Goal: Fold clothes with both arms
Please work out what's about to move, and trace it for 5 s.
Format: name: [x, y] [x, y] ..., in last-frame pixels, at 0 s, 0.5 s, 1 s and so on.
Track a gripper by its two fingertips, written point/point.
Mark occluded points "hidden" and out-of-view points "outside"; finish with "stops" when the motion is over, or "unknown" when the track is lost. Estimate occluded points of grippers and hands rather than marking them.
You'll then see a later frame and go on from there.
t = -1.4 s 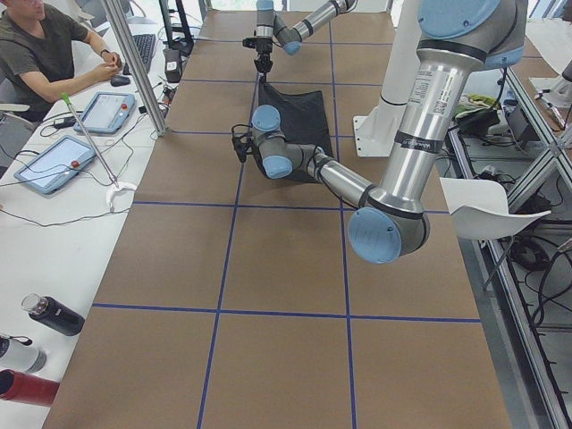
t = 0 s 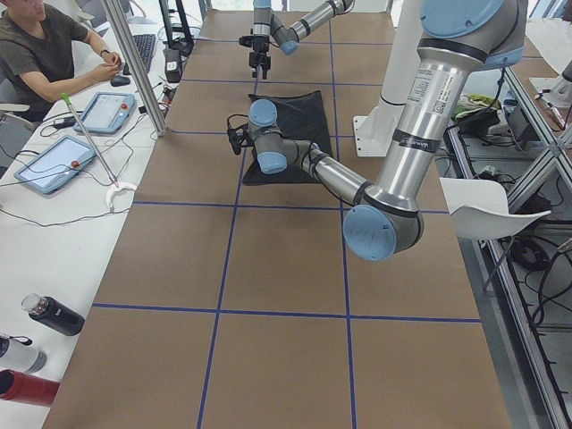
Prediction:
robot's left gripper: [260, 159]/[254, 141] [264, 153]/[257, 131] [284, 155]/[276, 133] [287, 154]/[278, 133] [288, 153]/[279, 131] [288, 147]/[280, 125] stops
robot's right gripper: [257, 79]/[264, 80] [261, 75]/[271, 77] [265, 75]/[274, 77] [284, 83]/[292, 84] [298, 86]/[305, 85] [307, 91]/[314, 89] [312, 93]/[319, 91] [314, 94]/[320, 92] [317, 96]/[321, 95] [325, 95]/[325, 95] [351, 88]/[351, 88]

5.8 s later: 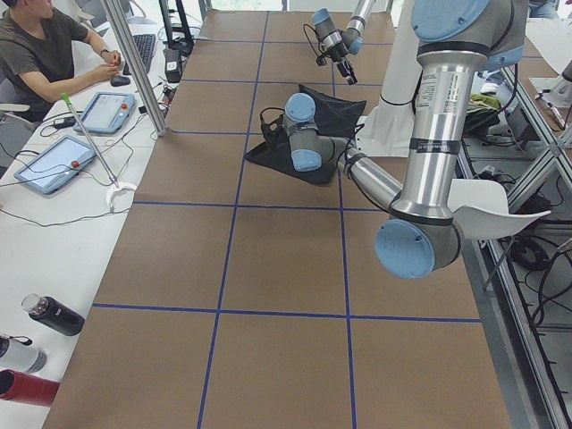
black cloth garment: [309, 135] [309, 135] [309, 135] [309, 135] [309, 135] [309, 135] [308, 135] [304, 133] [300, 132] [293, 130] [281, 129]
robot's left gripper: [292, 152]/[284, 130] [312, 164]/[301, 145] [329, 174]/[317, 156] [330, 183]/[318, 166] [331, 185]/[319, 168] [331, 183]/[321, 170] [328, 176]/[326, 173] [324, 171]/[323, 170] [297, 165]/[296, 164] [264, 150]/[264, 149] [237, 143]/[237, 142]
robot's right gripper: [355, 84]/[358, 83] [335, 76]/[341, 76] [327, 74]/[334, 75] [325, 73]/[332, 74] [324, 73]/[331, 74] [323, 73]/[330, 73] [322, 72]/[329, 73] [320, 71]/[327, 72] [315, 69]/[323, 71] [311, 67]/[319, 69] [306, 64]/[314, 66]

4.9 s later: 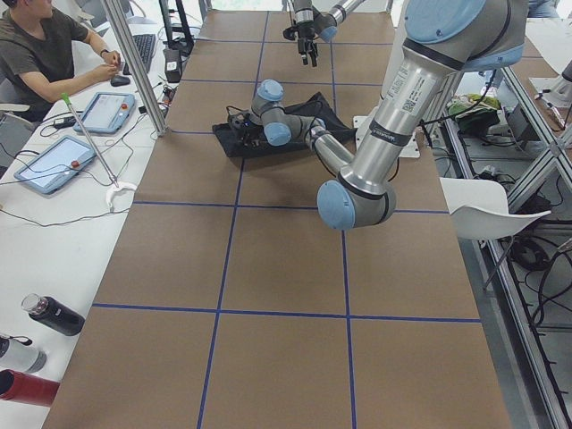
black cloth garment: [282, 129] [273, 130] [265, 131] stops
robot's left gripper: [242, 144]/[242, 143] [218, 139]/[218, 139] [210, 140]/[210, 140] [206, 145]/[202, 133] [202, 151]/[197, 130] [212, 165]/[210, 143] [219, 174]/[218, 151] [222, 177]/[220, 155] stops
robot's right gripper: [307, 64]/[315, 66] [301, 59]/[310, 62] [298, 56]/[307, 59] [293, 59]/[302, 61] [286, 71]/[292, 71] [287, 88]/[289, 84] [294, 103]/[293, 93] [300, 107]/[295, 96] [302, 110]/[296, 98] stops

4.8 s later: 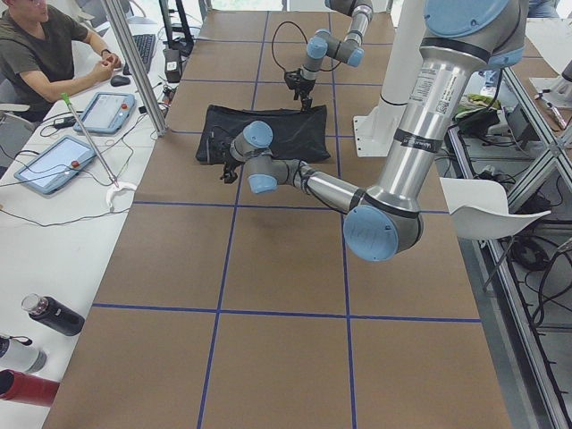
robot's right gripper: [303, 112]/[297, 100] [303, 113]/[297, 101] [301, 112]/[295, 100] [297, 107]/[291, 95] [294, 99]/[288, 87] [296, 99]/[289, 87] [304, 106]/[296, 94] [311, 110]/[302, 99] stops

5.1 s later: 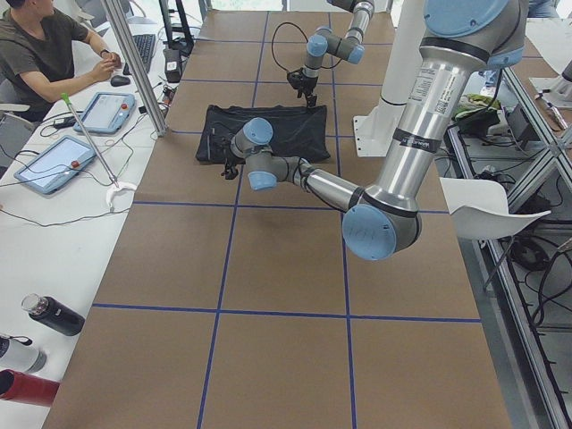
robot's right gripper: [309, 109]/[301, 98] [308, 109]/[300, 98] [309, 110]/[301, 99] [310, 111]/[301, 99] [307, 107]/[299, 96] [303, 102]/[296, 90] [299, 101]/[292, 90] [297, 107]/[291, 96] [298, 111]/[291, 100] stops

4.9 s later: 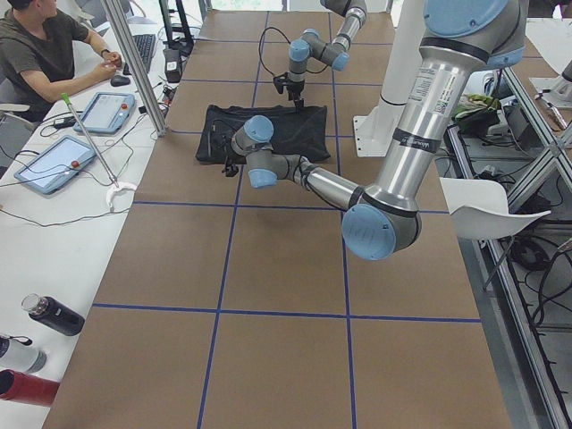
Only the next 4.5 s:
robot's left gripper: [224, 170]/[224, 148] [225, 170]/[224, 147] [225, 170]/[224, 147] [225, 169]/[224, 146] [225, 163]/[225, 140] [226, 157]/[226, 134] stops
robot's right gripper: [299, 112]/[292, 100] [297, 109]/[291, 97] [294, 103]/[289, 92] [290, 99]/[285, 88] [278, 101]/[273, 90] [263, 110]/[259, 98] [254, 113]/[251, 100] [251, 108]/[247, 96] [251, 105]/[247, 94] [247, 105]/[243, 93]

